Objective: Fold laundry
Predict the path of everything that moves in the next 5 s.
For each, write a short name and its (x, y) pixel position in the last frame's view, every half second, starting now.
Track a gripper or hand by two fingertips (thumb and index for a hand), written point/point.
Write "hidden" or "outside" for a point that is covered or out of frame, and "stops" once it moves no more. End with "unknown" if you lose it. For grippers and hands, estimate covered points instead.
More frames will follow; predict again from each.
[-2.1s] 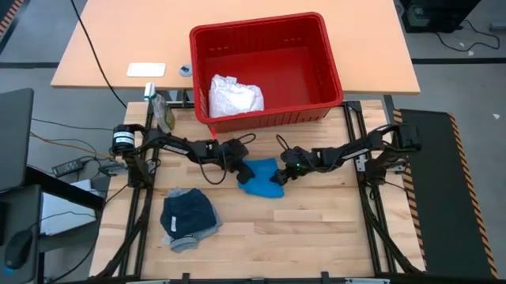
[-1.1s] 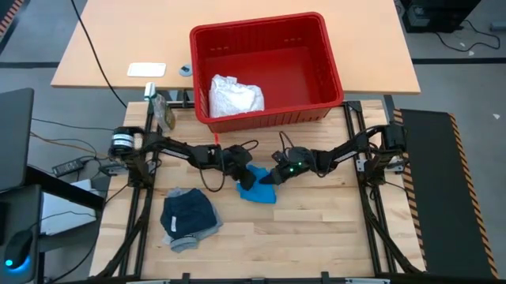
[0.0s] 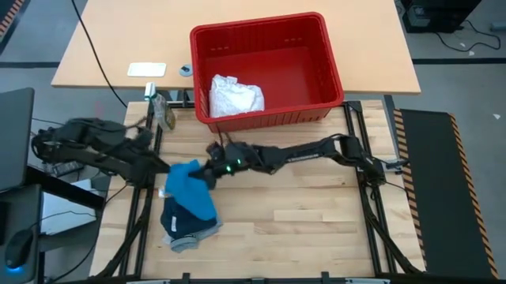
bright blue garment: (190, 188) (180, 161) (184, 206) (187, 205) (194, 206) stops
robot's left gripper: (171, 170)/(171, 173) (153, 150)/(153, 154) (172, 167)/(172, 172) (176, 169)/(176, 174) (191, 183)/(192, 188) (186, 205)/(187, 212) (183, 211)/(184, 217) (185, 207)/(186, 213) (179, 199)/(180, 206) (183, 177)/(184, 185) (197, 130)/(201, 137)
robot's right gripper: (190, 171)/(190, 171) (185, 162)/(185, 161) (184, 222)/(184, 221) (188, 203)/(188, 203) (201, 203)/(202, 202) (193, 209)/(197, 204) (213, 200)/(218, 191) (224, 182)/(229, 172) (221, 185)/(226, 176) (219, 174)/(223, 168) (217, 130)/(216, 127)

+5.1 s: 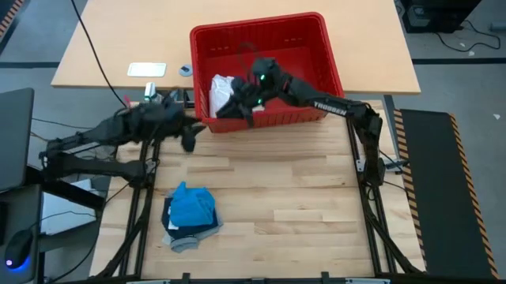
white lace top: (235, 98) (235, 98) (234, 98) (232, 98) (231, 99) (250, 95) (269, 90) (283, 147) (285, 152) (275, 185) (276, 190)
human hand: outside (273, 267)/(282, 260) (271, 263)/(281, 256) (268, 257)/(279, 249) (266, 251)/(277, 241) outside outside outside outside outside outside
robot's left gripper: (202, 121)/(206, 127) (224, 88)/(229, 91) (226, 86)/(231, 88) (224, 82)/(228, 84) (225, 83)/(229, 85) (239, 68)/(239, 72) (243, 67)/(245, 75) (248, 119)/(248, 128) (235, 150)/(237, 159) (234, 151)/(237, 159) (245, 150)/(249, 157)
robot's right gripper: (218, 119)/(217, 116) (239, 75)/(241, 74) (247, 88)/(253, 84) (241, 102)/(248, 98) (242, 91)/(242, 91) (249, 41)/(249, 41) (284, 36)/(283, 35) (283, 102)/(283, 101) (288, 126)/(289, 125) (269, 199)/(273, 193) (278, 165)/(286, 153)

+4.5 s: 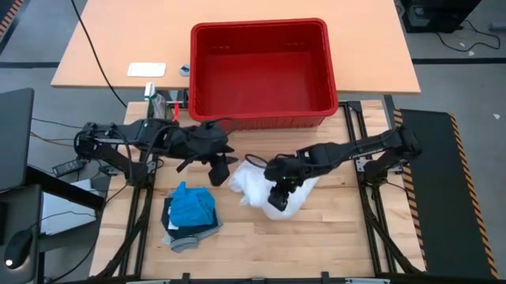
white lace top: (275, 185) (276, 190) (277, 192) (277, 192) (278, 194) (280, 198) (282, 202) (282, 203) (280, 201) (279, 199) (277, 197)
red plastic bin: (263, 74) (263, 74) (260, 68) (255, 60) stops
robot's left gripper: (234, 151)/(237, 159) (245, 150)/(249, 157) (246, 144)/(250, 150) (245, 111)/(250, 115) (249, 154)/(251, 159) (240, 171)/(243, 175) (240, 179)/(243, 184) (243, 180)/(244, 182) (242, 177)/(242, 177) (236, 163)/(236, 164) (237, 157)/(237, 157)
robot's right gripper: (269, 199)/(273, 193) (278, 165)/(286, 153) (289, 133)/(297, 126) (294, 109)/(301, 104) (292, 149)/(294, 142) (303, 168)/(307, 162) (334, 205)/(338, 200) (294, 178)/(298, 174) (289, 185)/(292, 182) (298, 184)/(300, 182) (278, 182)/(282, 177)

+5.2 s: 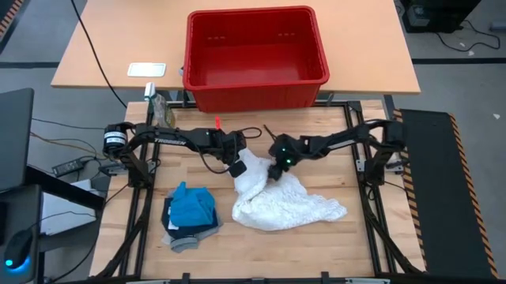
white lace top: (277, 196) (273, 185) (279, 137) (275, 134) (271, 151) (270, 167) (270, 184) (270, 188) (268, 187) (268, 144) (270, 95)
robot's left gripper: (237, 157)/(237, 157) (236, 147)/(236, 147) (231, 117)/(231, 117) (233, 98)/(233, 98) (224, 143)/(224, 143) (218, 188)/(218, 188) (221, 185)/(221, 185) (223, 180)/(223, 180) (215, 169)/(215, 169) (215, 117)/(215, 117) (204, 74)/(204, 74)
robot's right gripper: (266, 178)/(270, 173) (260, 167)/(260, 167) (300, 123)/(300, 123) (330, 113)/(330, 113) (313, 172)/(313, 172) (319, 212)/(321, 209) (292, 182)/(297, 174) (278, 178)/(282, 172) (294, 166)/(294, 166) (336, 97)/(336, 97) (359, 51)/(359, 50)

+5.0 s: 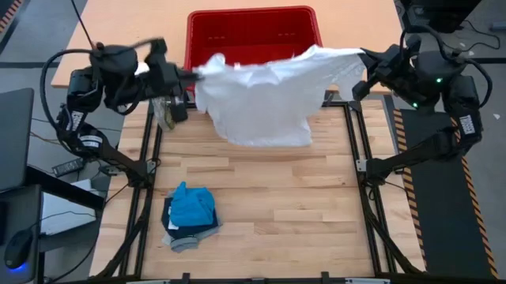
white lace top: (270, 95) (261, 151) (273, 187) (267, 175) (265, 170) (265, 170) (271, 171) (294, 186) stops
robot's left gripper: (204, 74)/(204, 74) (212, 162)/(212, 162) (214, 202)/(214, 202) (225, 153)/(225, 154) (219, 128)/(223, 134) (244, 164)/(246, 170) (239, 188)/(241, 194) (256, 169)/(257, 175) (243, 175)/(247, 182) (247, 182)/(258, 187) (246, 185)/(258, 185)
robot's right gripper: (359, 51)/(359, 50) (337, 146)/(337, 145) (336, 196)/(337, 196) (322, 166)/(322, 166) (312, 142)/(319, 137) (291, 159)/(294, 154) (314, 177)/(318, 173) (329, 221)/(333, 217) (311, 176)/(315, 173) (302, 164)/(311, 156) (293, 170)/(301, 162)

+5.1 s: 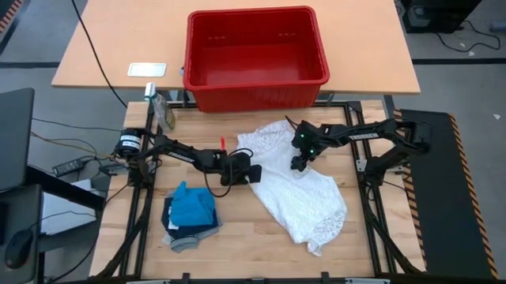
white lace top: (292, 185) (287, 185) (285, 165) (281, 110) (282, 152) (284, 175) (286, 167) (289, 159) stops
robot's left gripper: (246, 185)/(258, 183) (255, 172)/(259, 173) (261, 152)/(262, 152) (251, 106)/(251, 106) (249, 174)/(249, 174) (253, 186)/(253, 186) (254, 150)/(255, 150) (257, 133)/(261, 134) (262, 139)/(264, 142) (266, 161)/(268, 166) (265, 154)/(267, 160)
robot's right gripper: (291, 169)/(299, 161) (284, 171)/(286, 169) (288, 152)/(288, 151) (306, 101)/(306, 100) (306, 163)/(306, 162) (301, 182)/(302, 182) (304, 149)/(306, 148) (298, 135)/(307, 135) (311, 141)/(321, 139) (307, 133)/(316, 132) (297, 157)/(304, 155)

